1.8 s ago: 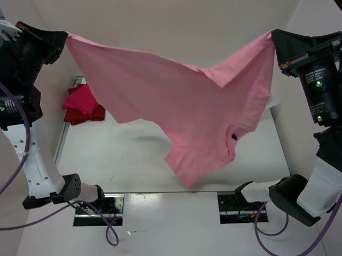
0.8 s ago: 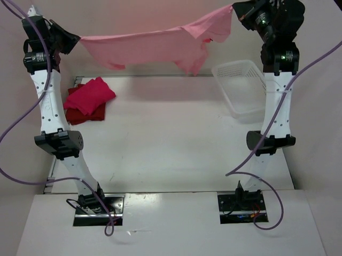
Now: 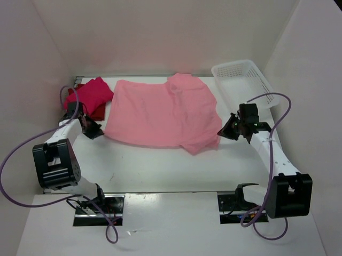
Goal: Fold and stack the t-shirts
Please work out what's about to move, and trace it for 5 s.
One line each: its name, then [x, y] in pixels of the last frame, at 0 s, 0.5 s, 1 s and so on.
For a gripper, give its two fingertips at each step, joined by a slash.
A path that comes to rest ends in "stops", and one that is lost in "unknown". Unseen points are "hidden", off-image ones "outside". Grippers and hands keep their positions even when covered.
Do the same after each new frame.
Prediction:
pink t-shirt: [164, 114] [164, 118] [164, 115] [164, 110] [165, 108] [165, 108] [165, 108] [165, 108] [165, 115] [166, 127] [167, 128]
robot's left gripper: [103, 133]/[103, 133] [100, 140]/[100, 140] [103, 129]/[103, 129] [104, 121]/[104, 121] [107, 118]/[107, 118] [104, 116]/[107, 112] [107, 135]/[108, 132] [110, 132]/[110, 131] [107, 140]/[107, 140] [104, 157]/[107, 150] [118, 139]/[118, 139]
robot's right gripper: [218, 133]/[218, 133] [219, 150]/[219, 150] [216, 126]/[216, 126] [216, 107]/[216, 107] [216, 103]/[216, 103] [218, 98]/[219, 99] [217, 132]/[219, 134] [218, 133]/[220, 135] [223, 139]/[223, 139] [226, 145]/[228, 151] [215, 141]/[215, 141]

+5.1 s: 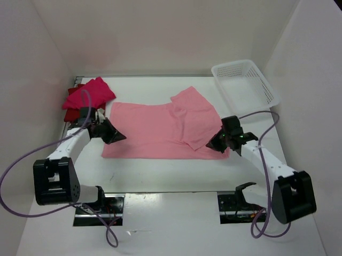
robot's left gripper: [125, 137]/[125, 137] [140, 145]/[140, 145] [139, 149]/[139, 149] [132, 147]/[132, 147] [126, 144]/[126, 144] [117, 147]/[117, 147] [113, 145]/[113, 145] [112, 144]/[112, 144] [112, 135]/[112, 135] [131, 146]/[131, 146] [124, 149]/[124, 149]
robot's right gripper: [207, 145]/[207, 145] [199, 148]/[199, 148] [197, 147]/[197, 147] [187, 123]/[187, 123] [197, 137]/[197, 137] [192, 145]/[195, 147] [190, 142]/[193, 144] [189, 134]/[189, 134] [183, 121]/[188, 124] [202, 148]/[202, 148] [217, 151]/[217, 151]

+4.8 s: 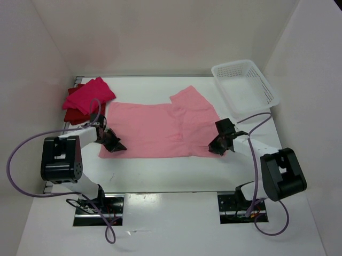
pink t-shirt: [165, 128] [165, 129] [165, 130] [166, 132] [167, 133] [167, 133] [169, 139] stops
robot's left gripper: [125, 149]/[125, 149] [125, 152]/[125, 152] [142, 138]/[143, 138] [135, 139]/[136, 138] [139, 150]/[139, 150] [142, 159]/[142, 159] [141, 169]/[141, 169] [123, 113]/[124, 112] [109, 115]/[112, 113] [110, 114]/[113, 113] [112, 114]/[112, 114]
robot's right gripper: [210, 150]/[210, 150] [218, 151]/[218, 151] [206, 144]/[206, 144] [210, 150]/[210, 150] [198, 141]/[198, 141] [179, 153]/[179, 153] [187, 164]/[187, 164] [183, 142]/[183, 142] [183, 142]/[183, 142] [183, 143]/[183, 143] [179, 119]/[184, 121]

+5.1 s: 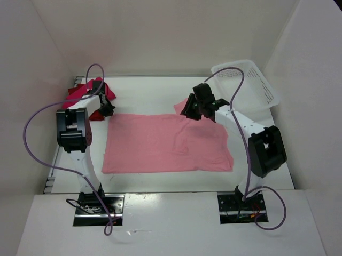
pink t-shirt: [169, 140] [169, 140] [169, 140] [169, 140] [170, 140] [169, 141] [168, 144] [169, 148] [169, 151] stops
robot's left gripper: [112, 114]/[112, 114] [111, 109]/[111, 109] [113, 110]/[113, 110] [114, 110]/[114, 110] [114, 111]/[114, 111] [114, 115]/[114, 115] [110, 119]/[110, 119] [106, 130]/[106, 130] [106, 145]/[106, 144] [110, 135]/[111, 134] [123, 143]/[124, 142]
robot's right gripper: [182, 114]/[187, 116] [194, 92]/[199, 94] [194, 89]/[199, 90] [194, 92]/[198, 93] [196, 94]/[196, 94] [212, 104]/[212, 104] [220, 121]/[220, 121] [225, 134]/[225, 134] [227, 145]/[227, 145] [222, 140]/[222, 140] [192, 136]/[197, 138]

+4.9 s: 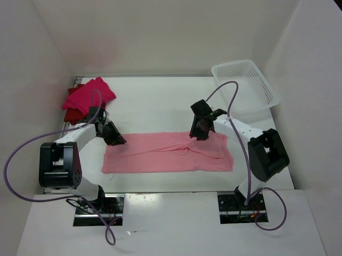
pink t-shirt: [168, 152] [168, 152] [168, 152] [168, 152] [167, 154] [168, 154] [168, 154] [167, 154] [166, 153] [164, 152] [151, 137]
robot's left gripper: [124, 142]/[125, 141] [121, 146]/[122, 145] [121, 145]/[122, 145] [121, 145]/[122, 144] [121, 144]/[122, 144] [129, 135]/[130, 134] [124, 139]/[124, 139] [118, 140]/[118, 139] [130, 132]/[131, 131] [119, 144]/[120, 143] [123, 134]/[126, 131]
robot's right gripper: [192, 137]/[197, 139] [193, 137]/[197, 138] [195, 140]/[196, 140] [196, 141]/[196, 141] [192, 162]/[193, 162] [209, 138]/[209, 138] [221, 132]/[223, 133] [221, 132]/[225, 134] [205, 134]/[205, 134] [201, 148]/[201, 148] [171, 101]/[171, 101]

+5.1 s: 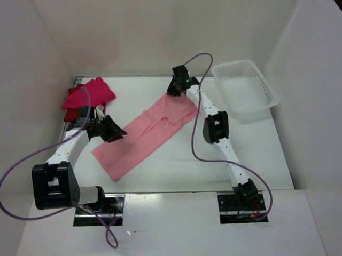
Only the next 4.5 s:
pink t-shirt: [148, 133] [148, 133] [148, 133] [148, 126] [148, 126] [148, 126] [157, 126] [166, 128] [169, 128] [169, 132]
robot's left gripper: [123, 136]/[127, 133] [128, 137]/[128, 137] [128, 132]/[128, 132] [130, 133]/[132, 131] [125, 134]/[127, 132] [124, 137]/[127, 135] [139, 147]/[143, 145] [146, 170]/[152, 168] [149, 173]/[153, 172] [153, 175]/[153, 175]
robot's right gripper: [168, 94]/[168, 94] [190, 96]/[190, 96] [192, 121]/[192, 121] [182, 95]/[183, 95] [159, 143]/[165, 144] [150, 149]/[151, 150] [183, 142]/[186, 144] [191, 163]/[197, 167] [189, 172]/[193, 174] [190, 177]/[190, 177]

